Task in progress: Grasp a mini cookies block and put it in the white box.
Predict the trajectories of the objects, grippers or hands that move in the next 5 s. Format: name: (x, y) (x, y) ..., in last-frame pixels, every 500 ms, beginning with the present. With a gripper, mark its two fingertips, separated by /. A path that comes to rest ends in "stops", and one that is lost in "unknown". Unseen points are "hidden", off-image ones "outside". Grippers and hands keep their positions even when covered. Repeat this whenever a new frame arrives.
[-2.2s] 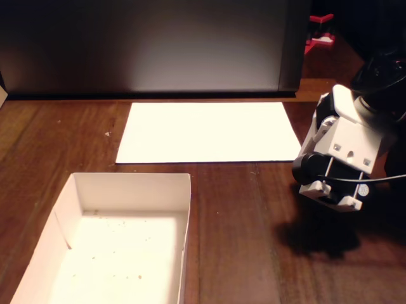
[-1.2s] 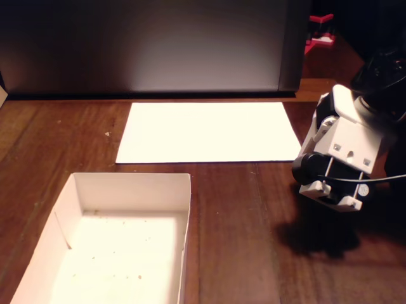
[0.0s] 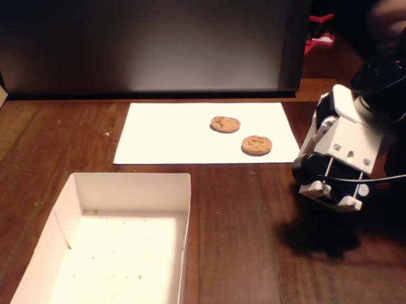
gripper: (308, 189)/(308, 189) (308, 189)/(308, 189) (308, 189)/(308, 189) (308, 189)/(308, 189) (308, 189)/(308, 189) (297, 183)/(297, 183) (279, 158)/(276, 156) (271, 112)/(261, 104) (279, 120)/(268, 114) (276, 138)/(256, 130) (272, 145)/(243, 134)

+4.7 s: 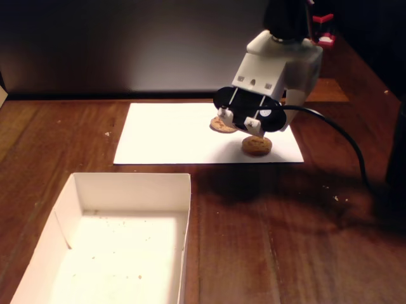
mini chocolate chip cookie: (257, 145) (257, 145) (257, 145) (257, 145) (257, 145) (256, 145) hidden hidden hidden (181, 71) (145, 120)
gripper: (272, 140)/(247, 129) (271, 149)/(242, 138) (266, 159)/(237, 148) (262, 162)/(235, 151) (258, 161)/(233, 148) (258, 162)/(237, 152) (257, 161)/(236, 151) (255, 125)/(233, 114) (221, 70)/(195, 55) (186, 88)/(153, 74) (156, 144)/(117, 132)

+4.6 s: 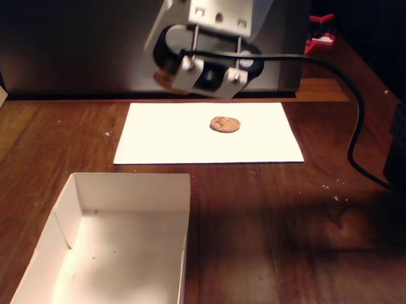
mini chocolate chip cookie: (173, 82) (138, 130) hidden hidden hidden (143, 257) stops
gripper: (180, 101)/(146, 87) (151, 155)/(112, 144) (131, 204)/(88, 197) (130, 216)/(63, 207) (129, 208)/(108, 204) (148, 176)/(148, 176) (176, 93)/(175, 93) (210, 65)/(210, 65) (221, 100)/(220, 100) (225, 94)/(225, 94) (219, 101)/(218, 101)

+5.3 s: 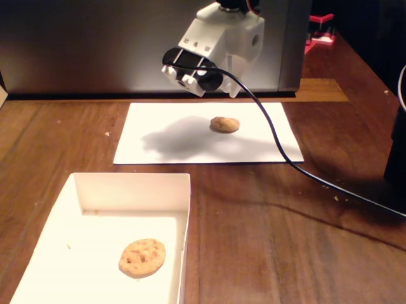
gripper: (221, 103)/(220, 103) (224, 107)/(195, 92) (230, 121)/(199, 107) (234, 133)/(204, 121) (230, 130)/(202, 117) (232, 139)/(204, 126) (233, 143)/(209, 131) (232, 143)/(214, 134) (230, 143)/(214, 134) (226, 131)/(208, 122) (210, 82)/(190, 71)

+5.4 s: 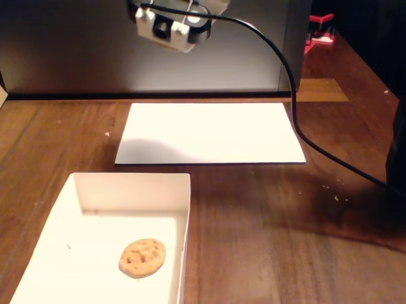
mini chocolate chip cookie: hidden hidden (127, 124) hidden hidden (129, 228) stops
gripper: (174, 59)/(147, 45) (156, 105)/(117, 93) (148, 153)/(102, 143) (137, 186)/(96, 177) (140, 208)/(101, 201) (140, 206)/(78, 196) (145, 196)/(145, 196) (168, 105)/(168, 105) (223, 128)/(223, 128) (267, 153)/(267, 153) (301, 180)/(301, 180)

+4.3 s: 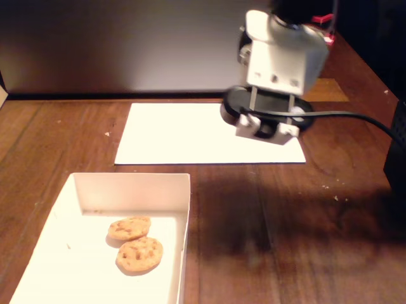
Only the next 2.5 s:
gripper: (248, 139)/(248, 139) (293, 175)/(293, 175) (302, 182)/(302, 182) (306, 192)/(306, 192) (310, 194)/(310, 194) (310, 193)/(310, 193)

